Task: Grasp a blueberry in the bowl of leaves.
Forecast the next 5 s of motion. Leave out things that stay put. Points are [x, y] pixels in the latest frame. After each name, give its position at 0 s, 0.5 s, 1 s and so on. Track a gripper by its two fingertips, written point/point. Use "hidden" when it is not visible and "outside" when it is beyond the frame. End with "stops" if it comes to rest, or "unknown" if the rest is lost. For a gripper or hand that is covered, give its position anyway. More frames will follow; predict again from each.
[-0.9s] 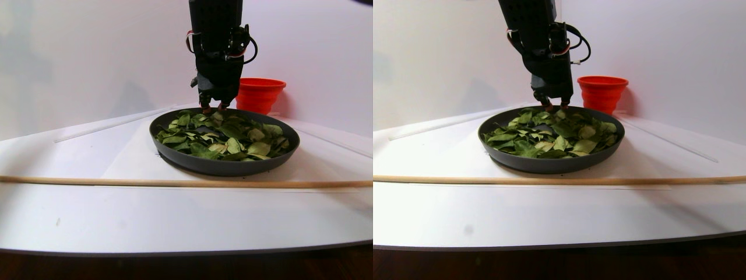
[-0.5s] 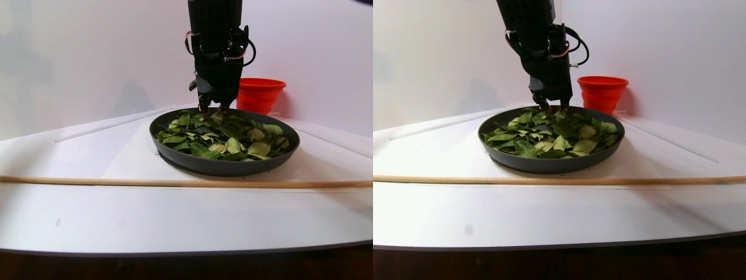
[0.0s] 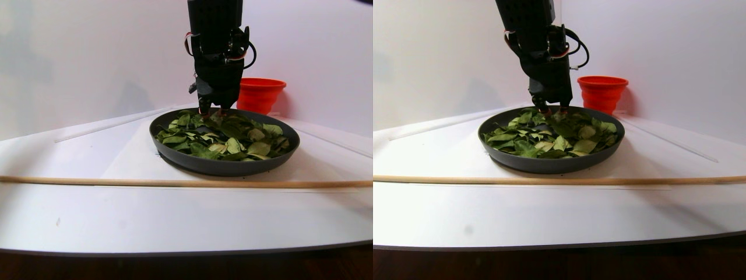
gripper: [206, 120]/[224, 118] [203, 112]/[219, 111] [200, 107]/[217, 104] [196, 109]/[212, 106] [189, 111]/[206, 109] [186, 112]/[203, 110] [184, 115]/[201, 114] [182, 123]/[199, 121] [182, 129]/[198, 126] stops

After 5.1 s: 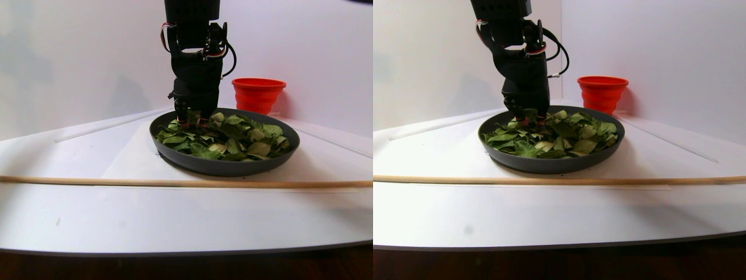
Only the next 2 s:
gripper: [185, 129]/[200, 127] [185, 129]/[200, 127] [189, 126]/[204, 124] [193, 122]/[208, 120] [197, 118]/[212, 116]

